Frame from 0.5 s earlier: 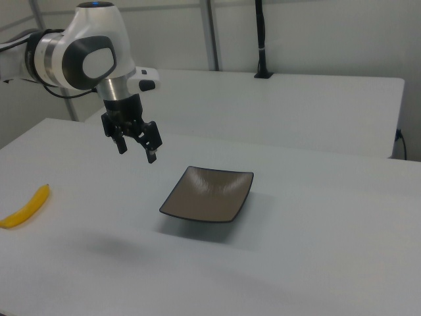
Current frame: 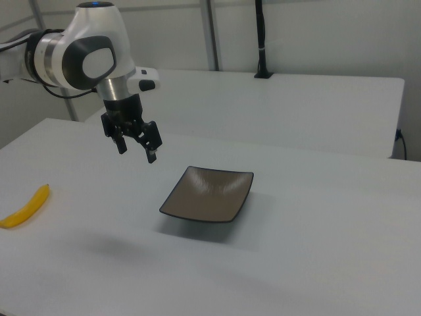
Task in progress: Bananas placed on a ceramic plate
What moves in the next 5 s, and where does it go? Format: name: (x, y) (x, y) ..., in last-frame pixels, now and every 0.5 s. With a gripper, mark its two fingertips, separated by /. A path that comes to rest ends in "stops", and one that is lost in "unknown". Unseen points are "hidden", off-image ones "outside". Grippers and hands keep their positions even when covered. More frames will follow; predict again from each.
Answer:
gripper: (152, 161)/(125, 153) (152, 161)/(125, 153) (150, 162)/(122, 154) (144, 167)/(116, 160) (121, 171)/(96, 164) (89, 169)/(66, 161) (64, 180)/(42, 171) (50, 195)/(29, 186) (45, 211)/(23, 203) (39, 215)/(22, 209) (37, 213)/(30, 210)

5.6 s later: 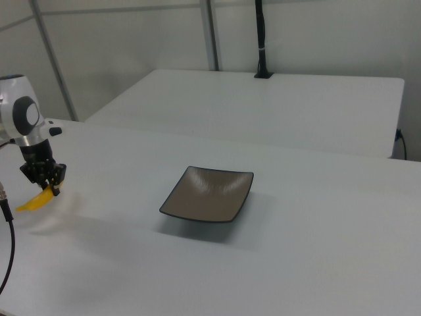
yellow banana: (42, 198) (74, 186) (110, 181) (154, 185) (199, 189) (210, 191) (209, 193) (209, 195) (206, 195) stops
gripper: (57, 195)/(49, 195) (85, 181)/(77, 181) (125, 174)/(116, 174) (172, 173)/(163, 173) (203, 174)/(192, 175) (217, 172)/(188, 173) (211, 171)/(184, 170) (173, 164)/(146, 159) (142, 148)/(115, 143) (137, 154)/(109, 148) (139, 156)/(110, 151)

